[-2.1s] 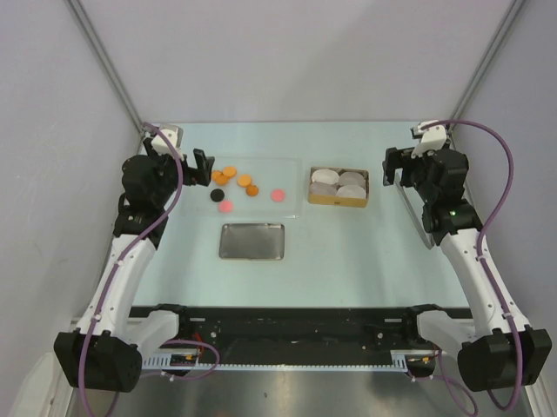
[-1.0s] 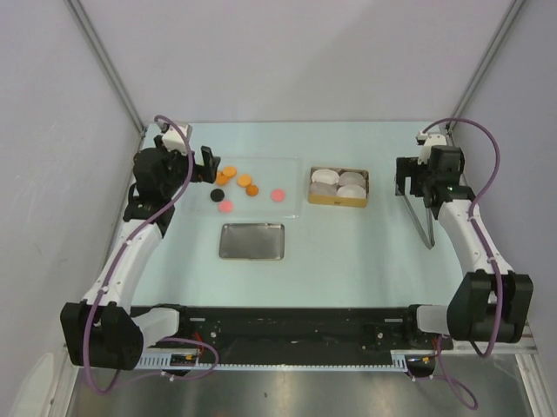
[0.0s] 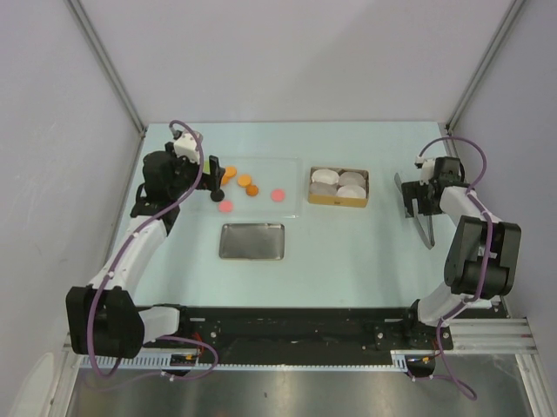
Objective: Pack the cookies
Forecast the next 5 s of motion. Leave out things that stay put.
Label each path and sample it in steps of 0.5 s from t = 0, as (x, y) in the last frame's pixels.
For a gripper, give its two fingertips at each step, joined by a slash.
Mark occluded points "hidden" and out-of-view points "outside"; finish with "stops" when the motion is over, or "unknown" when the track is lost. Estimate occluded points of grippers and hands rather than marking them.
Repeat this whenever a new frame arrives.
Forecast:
metal tongs: (420, 208) (420, 208) (420, 208) (419, 209) (416, 209) (414, 192) (394, 178) (353, 173) (312, 190) (293, 194) (287, 190)
robot's right gripper: (409, 214)/(437, 210) (408, 222)/(434, 219) (410, 217)/(432, 214) (411, 217)/(430, 214) (412, 218)/(422, 216) (416, 199)/(427, 196) (392, 181)/(404, 176) (350, 182)/(360, 176) (313, 198)/(320, 190) (293, 203)/(299, 195) (287, 201)/(294, 195)

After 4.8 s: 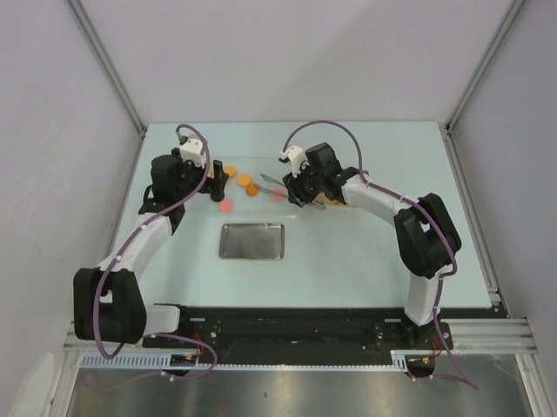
metal tongs: (289, 192) (285, 189) (280, 190) (277, 192) (277, 194) stops
robot's left gripper: (200, 166)/(227, 175) (201, 168)/(227, 175) (203, 169)/(229, 178) (204, 173)/(230, 181) (211, 176)/(236, 185) (231, 186)/(256, 196) (247, 191)/(273, 192) (261, 201)/(287, 200) (270, 209)/(296, 208) (267, 211)/(293, 211) (261, 211)/(284, 214)
robot's right gripper: (289, 200)/(296, 193) (284, 197)/(293, 191) (277, 195)/(288, 188) (274, 204)/(287, 196) (266, 203)/(283, 193) (298, 163)/(319, 156) (334, 159)/(356, 154) (340, 166)/(362, 161) (347, 167)/(369, 163) stops

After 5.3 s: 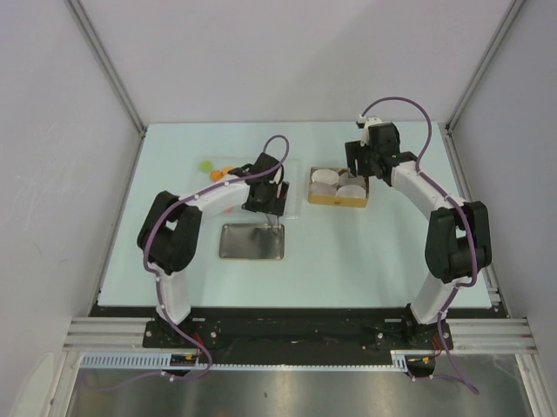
metal tongs: (272, 196) (269, 196) (266, 195) (263, 195) (263, 195) (263, 195) (261, 189) (258, 183) (251, 184) (251, 191) (252, 196)
robot's left gripper: (257, 210)/(280, 214) (254, 211)/(274, 217) (247, 207)/(266, 212) (246, 206)/(264, 211) (249, 205)/(267, 210) (251, 207)/(267, 211) (252, 206)/(264, 209) (249, 192)/(260, 195) (240, 196)/(249, 200) (237, 199)/(247, 205) (237, 206)/(247, 213)

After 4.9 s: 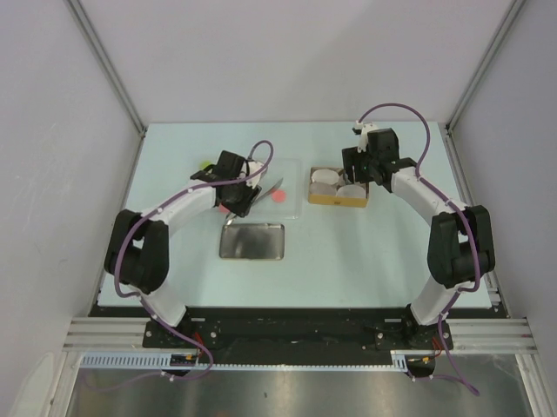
metal tongs: (252, 196) (252, 196) (252, 196) (252, 196) (251, 195) (247, 190) (241, 185) (235, 185) (237, 195) (242, 201) (246, 203)
robot's left gripper: (237, 206)/(247, 213) (237, 210)/(247, 217) (234, 210)/(246, 218) (232, 210)/(244, 218) (231, 209)/(242, 216) (230, 197)/(241, 205) (225, 190)/(237, 199) (217, 192)/(228, 200) (218, 203)/(228, 212) (225, 208)/(234, 217) (230, 210)/(238, 219)

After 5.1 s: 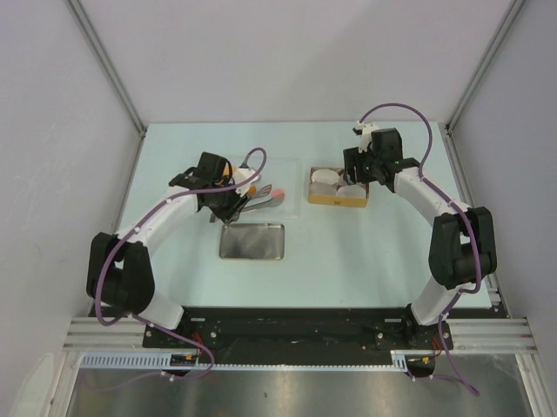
metal tongs: (246, 203) (248, 203) (249, 202) (250, 201) (251, 201) (252, 202) (252, 200) (255, 190) (271, 177) (298, 177) (302, 179)
round pink cookie: (278, 195) (278, 195) (278, 195) (278, 195) (278, 194) (278, 193) (277, 192) (281, 180) (298, 165) (324, 168) (325, 172)
robot's left gripper: (230, 210)/(237, 218) (231, 209)/(239, 218) (232, 208)/(239, 217) (233, 207)/(240, 216) (235, 207)/(242, 216) (234, 208)/(241, 216) (235, 208)/(240, 215) (237, 198)/(242, 204) (259, 176)/(263, 183) (283, 179)/(287, 186) (283, 182)/(287, 189)
robot's right gripper: (345, 177)/(363, 173) (345, 177)/(363, 173) (345, 177)/(362, 173) (346, 177)/(363, 173) (347, 177)/(364, 173) (348, 177)/(364, 173) (348, 177)/(364, 173) (350, 175)/(367, 172) (359, 167)/(376, 164) (369, 163)/(391, 161) (370, 165)/(394, 164)

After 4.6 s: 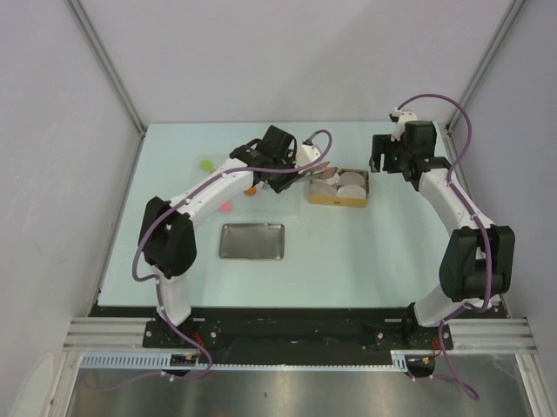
metal tongs: (301, 177) (302, 179) (303, 179) (303, 179) (299, 177) (273, 179) (236, 188) (218, 195) (201, 196) (191, 196) (195, 195)
robot's left gripper: (284, 180)/(288, 187) (283, 183)/(287, 189) (285, 181)/(289, 188) (283, 179)/(289, 189) (282, 180)/(288, 190) (254, 176)/(261, 186) (216, 198)/(224, 206) (200, 203)/(209, 211) (183, 202)/(192, 208) stops

